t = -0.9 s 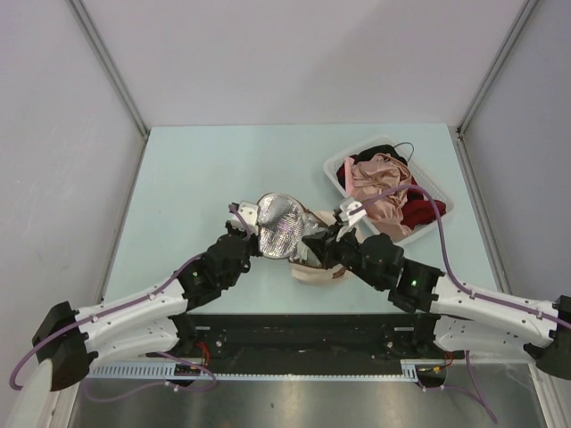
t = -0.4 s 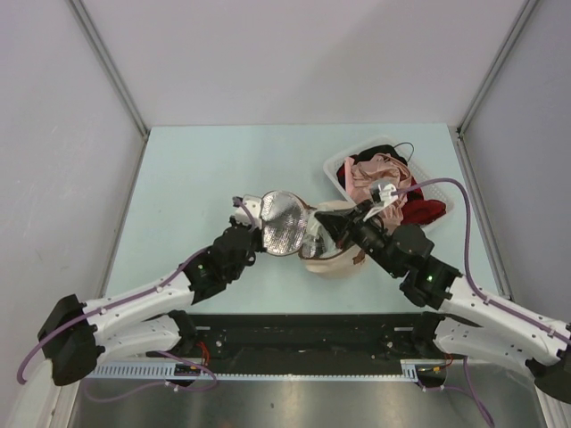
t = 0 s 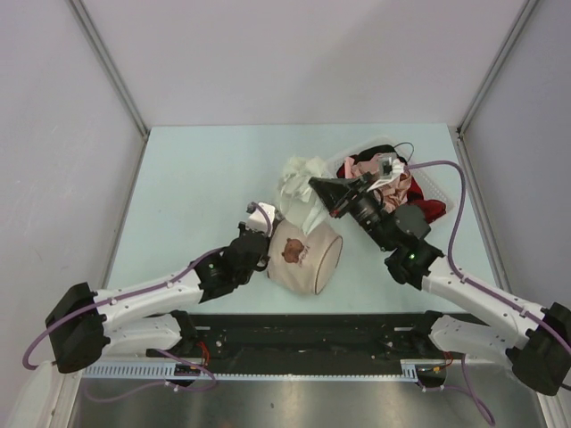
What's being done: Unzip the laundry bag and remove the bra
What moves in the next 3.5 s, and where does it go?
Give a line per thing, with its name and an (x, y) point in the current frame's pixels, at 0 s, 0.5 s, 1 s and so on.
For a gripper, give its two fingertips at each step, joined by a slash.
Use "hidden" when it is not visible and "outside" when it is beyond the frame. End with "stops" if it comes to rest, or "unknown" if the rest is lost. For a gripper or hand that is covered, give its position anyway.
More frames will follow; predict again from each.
beige laundry bag with bear print and silver lining: (303, 255) (281, 217) (259, 187) (251, 182) (251, 182) (249, 183) (239, 186) (221, 188)
pale green bra: (302, 192) (355, 180) (389, 177) (388, 202) (390, 207) stops
robot's left gripper: (265, 231)/(265, 231) (250, 215)/(250, 215) (223, 175)/(223, 175) (202, 167)/(202, 167) (204, 165)/(204, 165) (202, 163)/(202, 163) (175, 159)/(210, 157) (177, 178)/(212, 174)
robot's right gripper: (311, 178)/(311, 178) (391, 131)/(391, 131) (408, 164)/(408, 164) (397, 196)/(412, 202) (399, 172)/(422, 179) (383, 194)/(405, 202) (402, 176)/(432, 186) (404, 208)/(436, 218)

